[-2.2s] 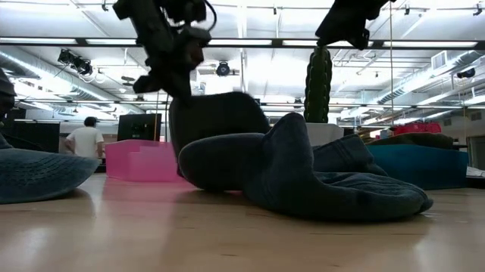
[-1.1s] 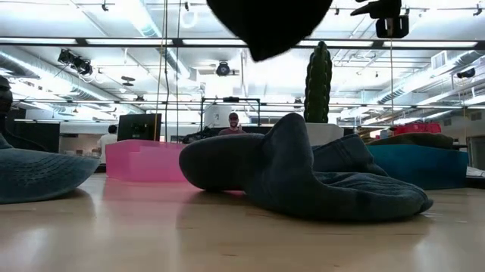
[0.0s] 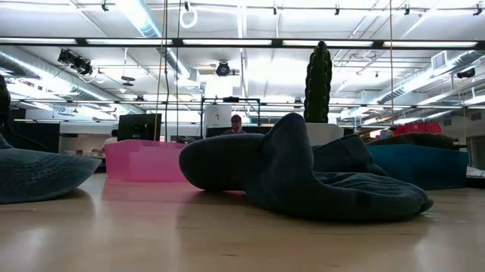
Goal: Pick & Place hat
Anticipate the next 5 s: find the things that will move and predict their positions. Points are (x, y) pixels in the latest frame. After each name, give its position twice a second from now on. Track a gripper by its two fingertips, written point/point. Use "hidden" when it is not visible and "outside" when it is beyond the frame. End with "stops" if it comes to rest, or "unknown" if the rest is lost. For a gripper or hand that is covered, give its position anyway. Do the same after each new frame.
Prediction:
dark olive cap: hidden hidden hidden hidden hidden (343, 16) (370, 50) (397, 84) (413, 106) (411, 108) (408, 110)
robot's right gripper: outside outside outside outside outside outside (386, 32)/(386, 32) (380, 66)/(380, 66) (380, 81)/(380, 81) (375, 84)/(375, 84) (375, 87)/(375, 87)

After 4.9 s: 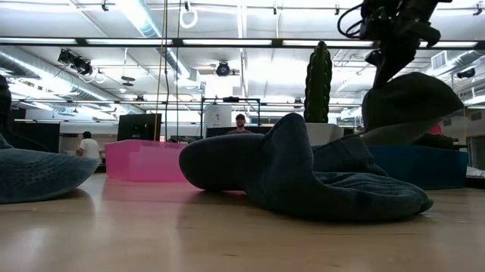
dark olive cap: (409, 110) (403, 108) (397, 107) (391, 109) (391, 116) (399, 125) (405, 133) (405, 130) stops
robot's right gripper: (376, 87)/(376, 87) (370, 85)/(370, 85) (363, 79)/(363, 79) (362, 86)/(362, 86) (369, 115)/(369, 115) (389, 143)/(389, 143) (393, 151)/(393, 151) (392, 152)/(389, 150) (387, 129)/(380, 124) (388, 108)/(382, 105) (416, 88)/(416, 89)

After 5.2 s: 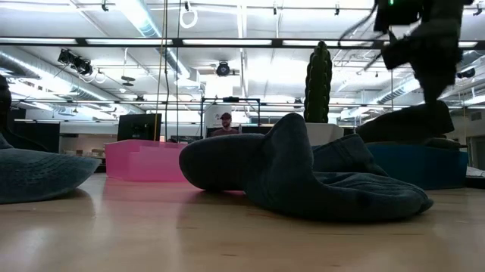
dark olive cap: (406, 127) (400, 138) (394, 139) (392, 138) stops
teal plastic bin: (402, 166) (396, 166) (381, 167) (378, 167) (375, 167) stops
robot's left gripper: outside outside outside outside outside (179, 30)/(193, 4) (59, 14)/outside outside outside outside/(31, 114) outside/(24, 142)
robot's right gripper: (427, 107)/(427, 107) (426, 139)/(426, 139) (423, 143)/(423, 143) (416, 140)/(417, 140) (398, 90)/(399, 94) (343, 27)/(343, 50) (341, 7)/(334, 32) outside/(326, 13) outside/(327, 12) outside/(318, 13) outside/(309, 9)

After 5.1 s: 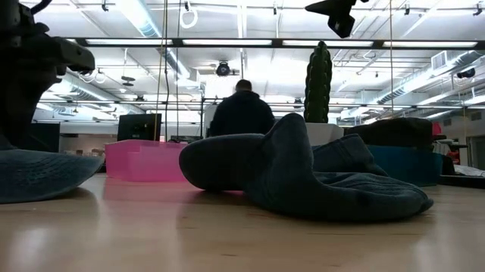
blue denim cap: (29, 172) (36, 149) (77, 103) (156, 68) (187, 79) (190, 111) (188, 128) (189, 137) (189, 146) (192, 156) (193, 161)
robot's left gripper: outside/(20, 144) (28, 138)/(28, 138) (94, 51)/(94, 51) (169, 25)/(169, 25) (188, 51)/(188, 51) (193, 88)/(193, 88) (189, 107)/(189, 107) (189, 118)/(189, 118) (191, 132)/(191, 132) (195, 143)/(195, 143) (192, 146)/(192, 146)

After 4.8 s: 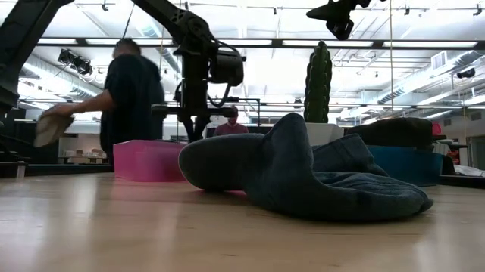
blue denim cap: (306, 172) (306, 172) (306, 172) (306, 172) (306, 172) (306, 172) (333, 158) (305, 90) (273, 46) (261, 30) (263, 26)
robot's left gripper: (193, 146)/(193, 146) (192, 147)/(197, 147) (195, 123)/(214, 120) (208, 45)/(220, 27) (204, 28)/(216, 9) (204, 27)/(216, 8) (203, 25)/(214, 6) (209, 18)/outside outside outside outside
robot's right gripper: outside/(308, 14) outside/(309, 15) outside/(310, 16) (340, 16)/(333, 43) (355, 76)/(344, 105) (348, 137)/(339, 159) (355, 142)/(354, 144) (326, 10)/(326, 11) outside outside outside

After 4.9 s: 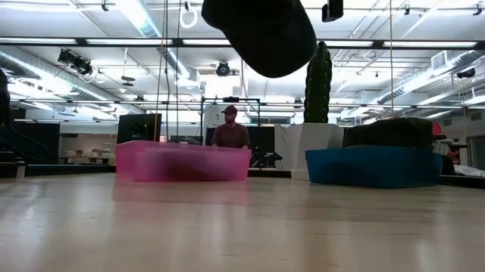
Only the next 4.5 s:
blue denim cap: (261, 26) (267, 26) (236, 39) (206, 52) (184, 69) (192, 101) (187, 115) (180, 123) (179, 126) (169, 137)
robot's left gripper: outside outside outside (227, 10)/(228, 9) (192, 28)/(193, 27) (204, 65)/(204, 64) (200, 85)/(201, 85) (180, 89)/(181, 89) (177, 94)/(178, 94) (148, 119)/(149, 119)

